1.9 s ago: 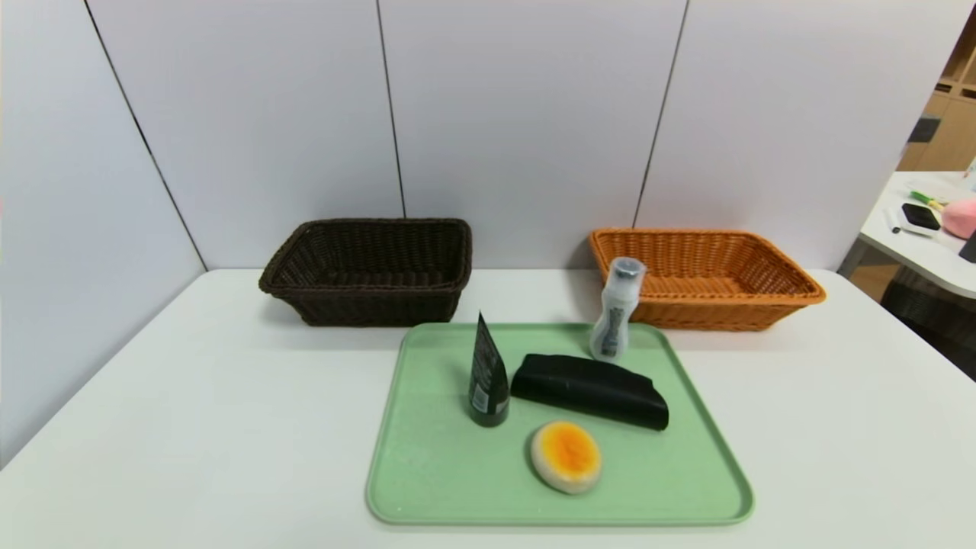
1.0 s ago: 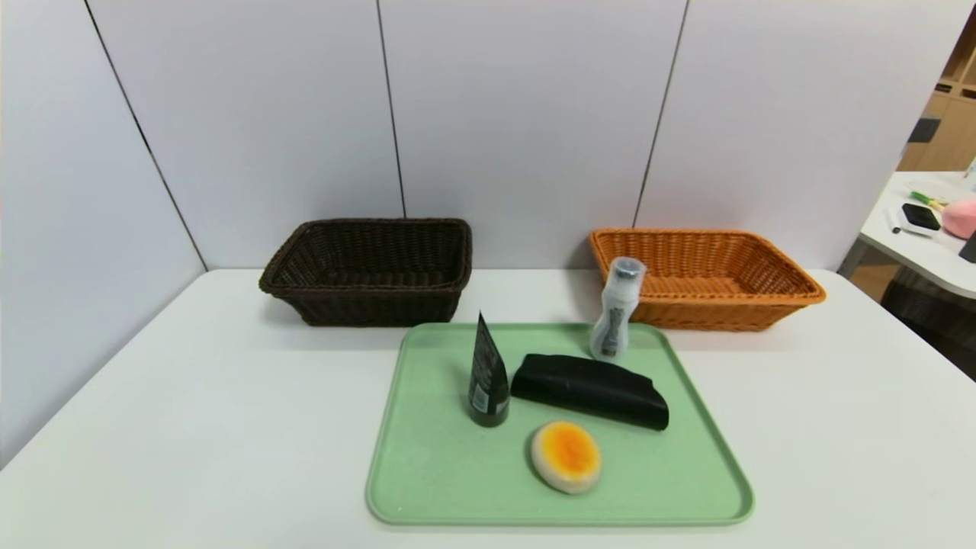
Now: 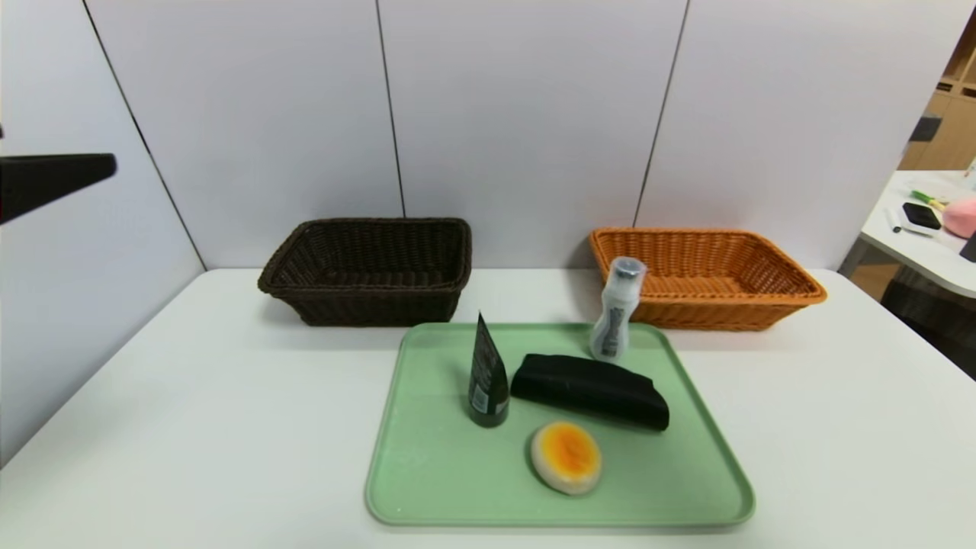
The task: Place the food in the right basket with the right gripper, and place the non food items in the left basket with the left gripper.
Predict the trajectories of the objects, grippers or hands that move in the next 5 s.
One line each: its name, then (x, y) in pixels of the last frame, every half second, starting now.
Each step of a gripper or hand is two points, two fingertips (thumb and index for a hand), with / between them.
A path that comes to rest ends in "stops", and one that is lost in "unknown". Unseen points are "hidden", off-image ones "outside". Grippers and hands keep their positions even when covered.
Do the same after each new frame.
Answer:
round egg-like bun: (566, 457) (566, 457) (566, 457) (566, 457) (566, 457) (566, 457) (568, 459) (572, 461) (575, 464) (561, 436) (605, 343)
robot's left gripper: outside/(90, 155) (99, 221)/(189, 242) (122, 272)/(213, 281) (138, 297)/(233, 315) (144, 314)/(238, 332) (171, 300)/(264, 314) (180, 304)/(272, 320) (186, 303)/(277, 319) (185, 304)/(276, 320) (181, 305)/(273, 321) (169, 310)/(262, 327)
robot's right gripper: outside (626, 248)/(704, 223) (566, 359)/(659, 342) (552, 420)/(651, 399) (539, 442)/(629, 419) (530, 454)/(618, 433) (531, 457)/(617, 437) (548, 454)/(599, 442) (566, 451)/(569, 451) (554, 424)/(556, 423) (605, 299)/(608, 299)

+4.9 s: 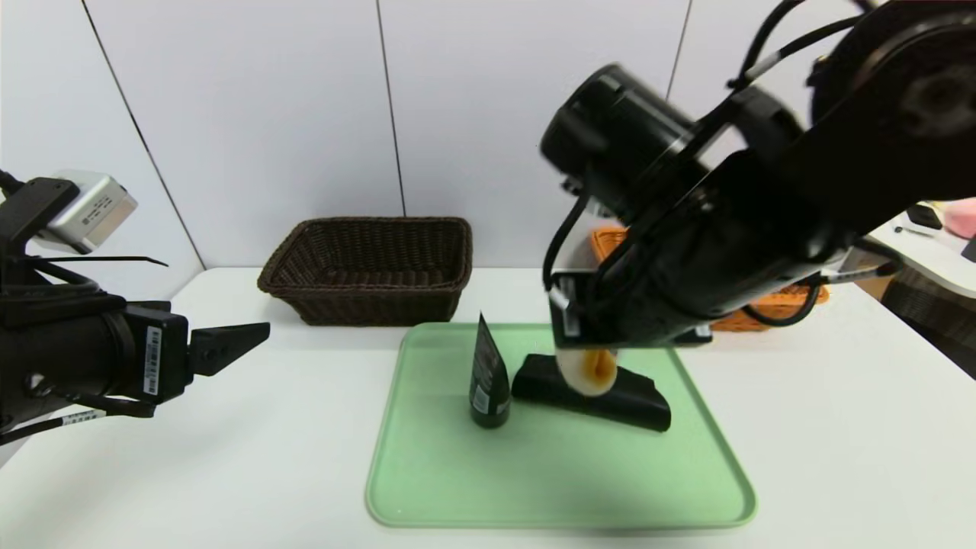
round egg-like bun: (586, 363) (660, 288) (734, 214) (737, 212) (717, 236) (708, 254) (705, 269) stops
robot's left gripper: (172, 309)/(265, 326) (163, 305)/(258, 322) (163, 306)/(259, 324) (162, 310)/(258, 328) (161, 318)/(257, 336) (162, 316)/(257, 335) (164, 315)/(259, 333) (165, 311)/(260, 329) (131, 291)/(235, 312) (129, 273)/(233, 292) (119, 275)/(225, 294)
robot's right gripper: (577, 355)/(580, 355) (717, 178)/(720, 179) (770, 186)/(772, 187) (742, 205)/(743, 206) (727, 231)/(729, 232) (716, 253)/(717, 254) (704, 246)/(727, 265) (693, 233)/(732, 264) (675, 199)/(728, 231) (699, 184)/(767, 207) (687, 201)/(763, 205)

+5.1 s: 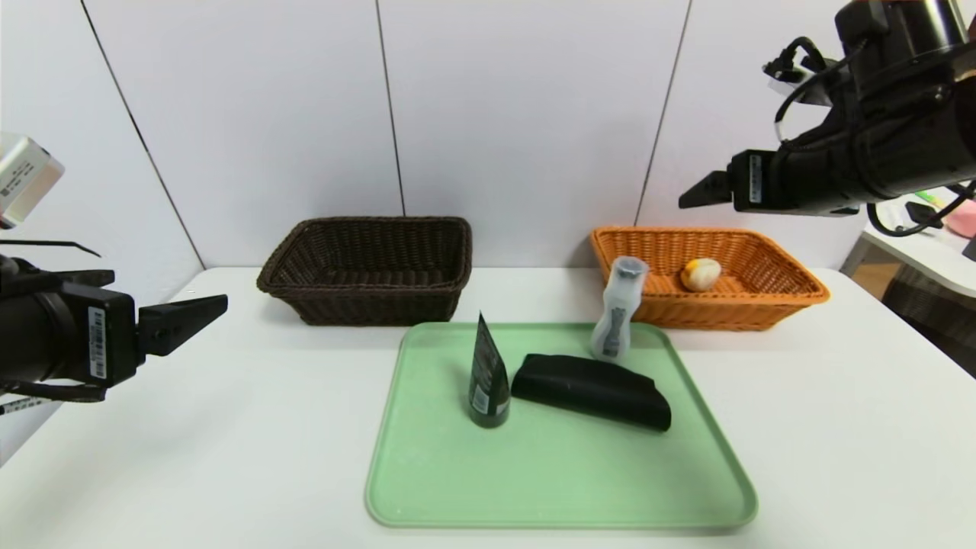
small black eraser: (921, 215) hidden hidden hidden (921, 215) (921, 215) (921, 212) (922, 201) (923, 192) hidden hidden
human hand: outside outside outside outside outside (970, 172)/(958, 175) (959, 190)/(924, 184) (942, 201)/(908, 181) (929, 209)/(895, 178) outside outside
robot's left gripper: (116, 283)/(222, 302) (72, 295)/(188, 310) (68, 299)/(184, 314) (89, 298)/(199, 315) (96, 301)/(205, 317) (97, 300)/(206, 317) (97, 301)/(206, 318) (101, 304)/(208, 321) (100, 304)/(208, 320) (108, 306)/(214, 322) (113, 307)/(218, 323)
robot's right gripper: (689, 209)/(766, 210) (693, 275)/(767, 266) (661, 314)/(728, 296) (629, 330)/(692, 310) (615, 339)/(676, 319) (613, 340)/(673, 320) (599, 338)/(658, 321) (600, 340)/(658, 326) (593, 325)/(651, 314) (583, 321)/(640, 310) (596, 316)/(628, 311)

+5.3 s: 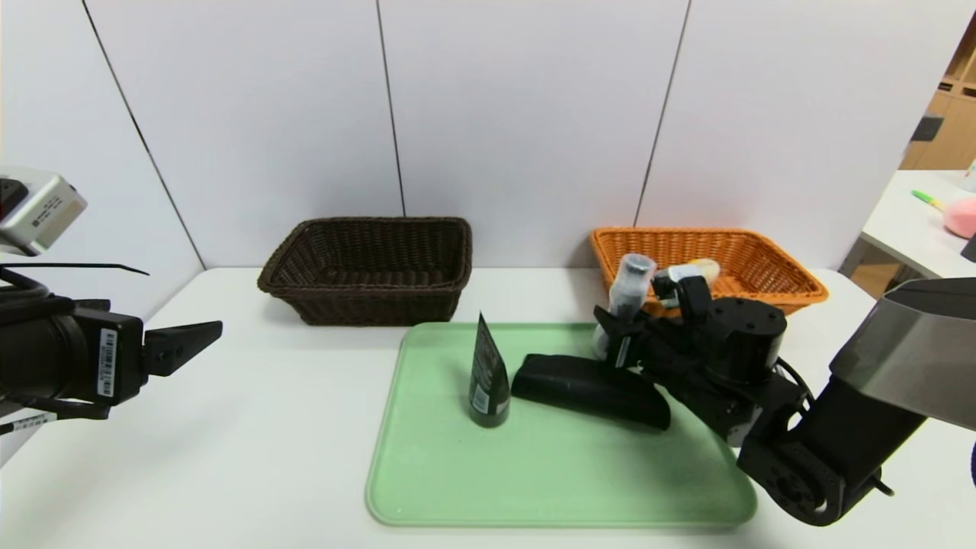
white plastic bottle: (621, 307) (621, 316) (621, 326) (583, 287) (548, 216) (499, 158) (445, 173) (426, 220) (426, 238) (428, 252) (427, 262)
black glasses case: (590, 390) (589, 396) (587, 401) (587, 418) stops
robot's left gripper: (112, 309)/(217, 325) (110, 304)/(216, 320) (106, 300)/(213, 316) (100, 304)/(208, 321) (98, 304)/(206, 321) (99, 308)/(207, 324) (98, 317)/(206, 333) (93, 344)/(201, 361) (87, 345)/(196, 362) (86, 338)/(196, 355) (102, 308)/(210, 328)
robot's right gripper: (602, 314)/(622, 311) (605, 321)/(625, 317) (596, 336)/(616, 332) (572, 305)/(591, 301) (536, 218)/(557, 215) (486, 164)/(507, 163) (428, 171)/(449, 170) (415, 226)/(433, 224) (414, 235)/(437, 231) (402, 227)/(449, 220) (409, 138)/(476, 136)

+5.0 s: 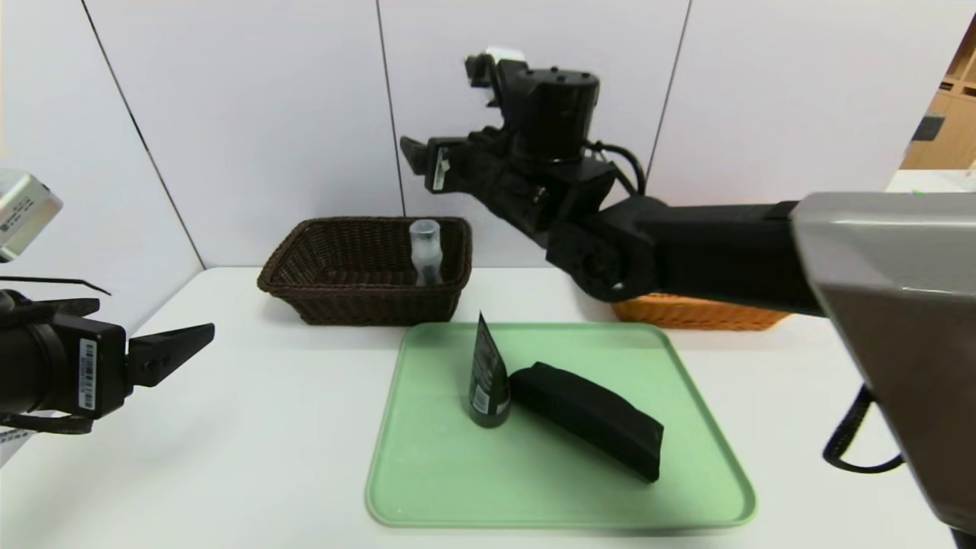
robot's left gripper: (102, 308)/(210, 328) (199, 314)/(295, 345) (294, 315)/(385, 355) (346, 328)/(436, 380) (396, 341)/(492, 384) (442, 372)/(540, 405) (473, 368)/(568, 391) (472, 371)/(558, 393) (460, 361)/(541, 380) (439, 352)/(516, 370) (441, 355)/(517, 374)
robot's right gripper: (409, 138)/(476, 136) (543, 71)/(619, 77) (673, 161)/(759, 152) (820, 282)/(919, 265) (855, 311)/(958, 305) (863, 310)/(965, 311) (866, 307)/(966, 311) (874, 301)/(971, 307) (881, 312)/outside stops

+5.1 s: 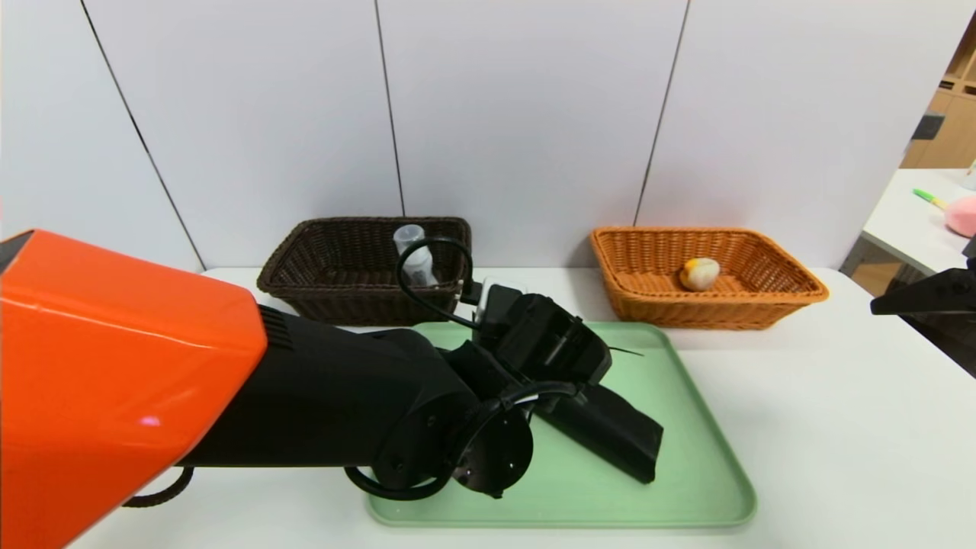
black cosmetic tube: hidden hidden hidden hidden hidden (401, 211) (340, 175) (335, 194) (345, 224) (345, 239) (345, 247)
robot's left gripper: (441, 355)/(517, 373) (461, 360)/(495, 368) (468, 360)/(484, 363) (467, 350)/(484, 354) (459, 311)/(477, 315) (394, 209)/(412, 212) (334, 173)/(349, 175) (334, 188)/(347, 189) (345, 222)/(357, 223) (347, 242)/(359, 243) (334, 243)/(368, 246)
robot's right gripper: (879, 311)/(972, 316) (870, 322)/(961, 326) (869, 326)/(960, 329) (870, 334)/(960, 337) (872, 347)/(964, 349) (872, 343)/(963, 345) (869, 332)/(960, 333) (869, 333)/(959, 333) (865, 335)/(955, 335) (860, 338)/(949, 339) (860, 341)/(949, 341)

